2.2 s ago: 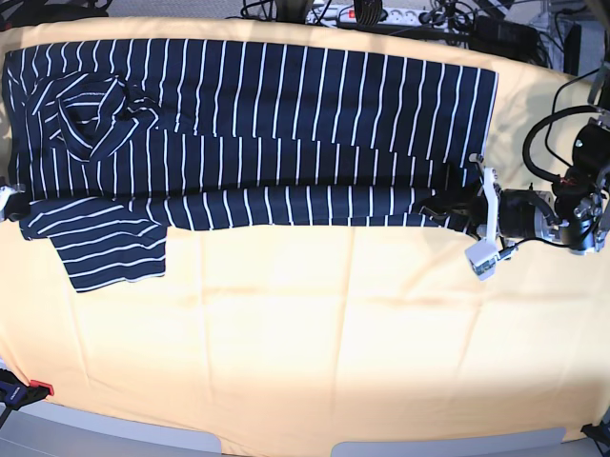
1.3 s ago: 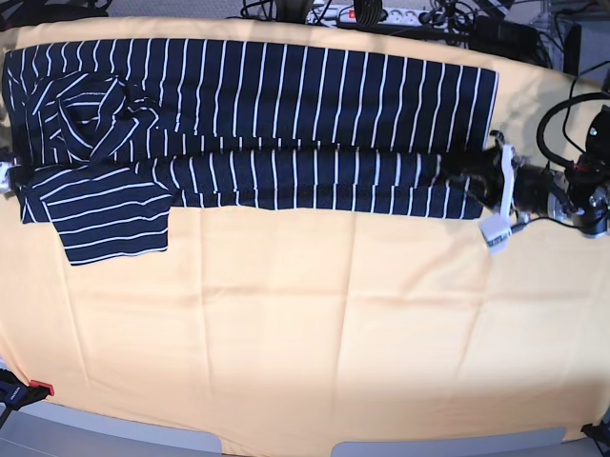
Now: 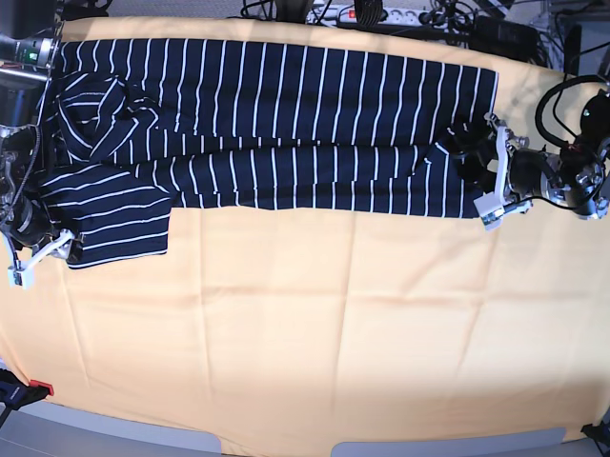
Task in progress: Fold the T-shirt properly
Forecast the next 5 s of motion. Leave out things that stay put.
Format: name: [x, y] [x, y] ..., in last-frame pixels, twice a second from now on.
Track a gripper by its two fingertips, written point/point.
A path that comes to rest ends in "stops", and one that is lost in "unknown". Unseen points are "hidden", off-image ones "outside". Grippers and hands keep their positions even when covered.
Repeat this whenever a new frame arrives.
robot's left gripper: [459, 174]/[448, 149] [452, 174]/[441, 150] [453, 175]/[441, 151] [454, 175]/[443, 151] [462, 177]/[450, 152] [471, 180]/[459, 155] [545, 271]/[526, 252] [567, 227]/[546, 219] [529, 174]/[510, 169] [515, 162]/[496, 158] [464, 157]/[446, 150]
robot's right gripper: [91, 254]/[65, 251] [110, 258]/[109, 258] [104, 201]/[102, 202] [104, 126]/[102, 128] [86, 125]/[84, 127] [79, 100]/[73, 105] [59, 141]/[39, 162] [58, 145]/[57, 145] [97, 132]/[96, 132] stops

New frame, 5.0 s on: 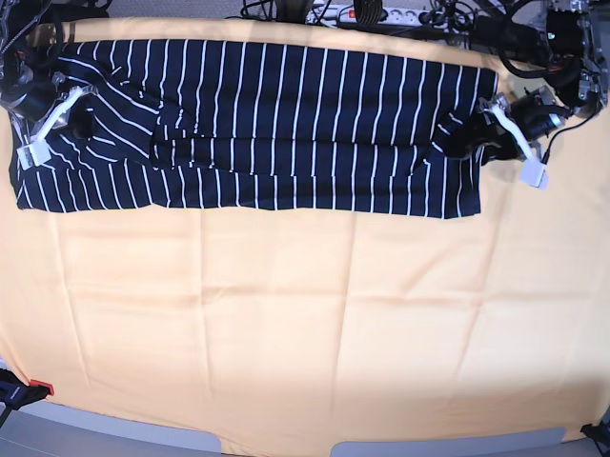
navy T-shirt with white stripes: [248, 127] [248, 126] [264, 133] [275, 139] [247, 136] [224, 134] [220, 134] stops
robot's left gripper: [464, 157]/[446, 150] [438, 145]/[436, 144] [493, 173]/[491, 172] [483, 169]/[482, 168] [402, 170]/[401, 167] [325, 167]/[323, 164] [306, 172]/[289, 146] [270, 175]/[245, 151] [237, 182]/[213, 154] [233, 201]/[215, 179] [270, 226]/[270, 225]
robot's right gripper: [98, 133]/[97, 134] [100, 134]/[99, 134] [106, 149]/[103, 150] [106, 148]/[103, 150] [109, 147]/[106, 148] [109, 147]/[106, 148] [109, 145]/[106, 146] [111, 145]/[108, 146] [116, 139]/[113, 141] stops

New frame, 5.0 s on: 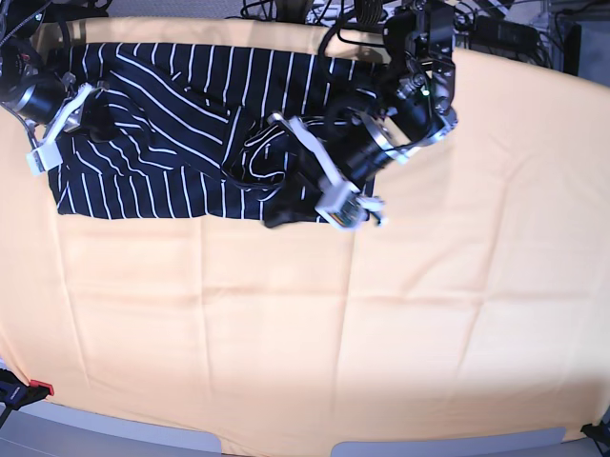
robot's left gripper: [270, 226]/[270, 225] [354, 200]/[354, 200] [303, 139]/[303, 139] [309, 155]/[308, 155] [274, 90]/[273, 90] [274, 116]/[273, 116] [296, 155]/[296, 155] [233, 194]/[233, 194] [249, 211]/[249, 211] [304, 151]/[304, 151] [308, 155]/[308, 155]
robot's right gripper: [117, 139]/[115, 140] [118, 139]/[115, 140] [117, 139]/[115, 140] [117, 139]/[115, 140] [119, 140]/[116, 141] [119, 137]/[116, 139] [119, 138]/[117, 139] [119, 137]/[116, 139] [117, 152]/[114, 154] [73, 178]/[46, 186] [68, 129]/[45, 129]

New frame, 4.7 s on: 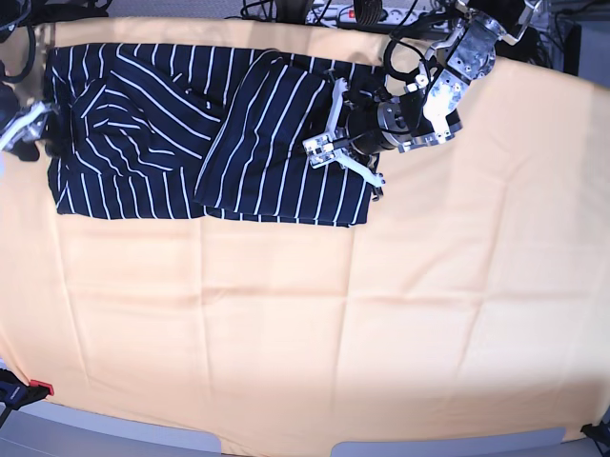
navy T-shirt with white stripes: [216, 134] [216, 134] [217, 134] [219, 133] [176, 141] [165, 142] [209, 134] [224, 134] [234, 131] stops
robot's left gripper: [309, 160]/[309, 159] [307, 151]/[307, 150] [307, 150]/[307, 150] [315, 171]/[315, 171] [367, 217]/[366, 217] [373, 191]/[373, 191] [367, 188]/[367, 187] [382, 195]/[382, 195] [462, 227]/[462, 226] [454, 214]/[454, 214] [454, 214]/[454, 214]
robot's right gripper: [67, 154]/[41, 160] [71, 131]/[52, 129] [111, 130]/[101, 127] [114, 123]/[113, 123] [45, 158]/[42, 159] [81, 158]/[77, 160] [207, 138]/[203, 142] [308, 111]/[292, 135] [338, 106]/[321, 145] [310, 102]/[291, 140] [261, 127]/[234, 163]

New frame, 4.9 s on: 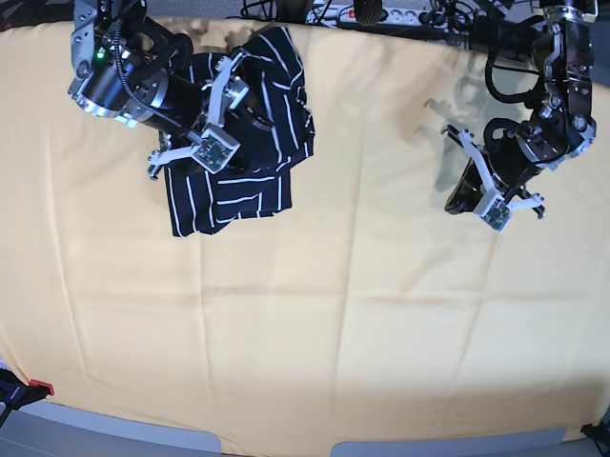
navy T-shirt with white stripes: [234, 131] [234, 131] [234, 131] [237, 131] [241, 131] [253, 131] [264, 131] [270, 130] [268, 128] [268, 144] [273, 166]
robot's left gripper: [454, 214]/[454, 214] [454, 214]/[454, 214] [454, 214]/[453, 214] [452, 214]/[452, 214] [448, 214]/[448, 213] [444, 208]/[444, 208] [410, 190]/[410, 189] [327, 98]/[327, 97] [306, 59]/[306, 59] [319, 129]/[319, 129] [351, 268]/[350, 267]
robot's right gripper: [274, 124]/[248, 160] [221, 136]/[191, 168] [236, 137]/[214, 160] [252, 152]/[249, 156] [324, 171]/[322, 175] [387, 181]/[371, 221] [319, 217]/[307, 242] [233, 254]/[232, 255] [214, 217]/[213, 219] [203, 196]/[202, 198] [200, 142]/[199, 143]

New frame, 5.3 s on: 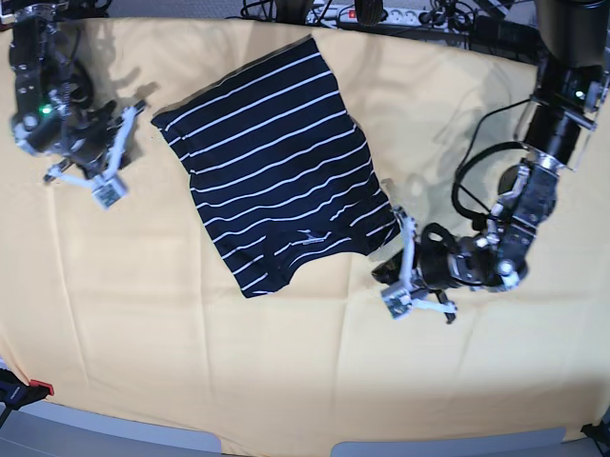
navy T-shirt with white stripes: [278, 168] [282, 162] [286, 157] [287, 153] stops
robot's left gripper: [376, 278]/[375, 277] [393, 187]/[393, 187] [400, 181]/[399, 180] [401, 184]/[401, 184] [424, 212]/[423, 212] [468, 173]/[468, 173] [485, 39]/[484, 38] outside outside [403, 3]/[402, 3] outside
robot's right gripper: [140, 161]/[138, 162] [162, 148]/[161, 149] [205, 108]/[204, 109] [226, 60]/[225, 62] [151, 159]/[150, 160] [74, 111]/[73, 112] [68, 4]/[67, 5] outside outside outside outside

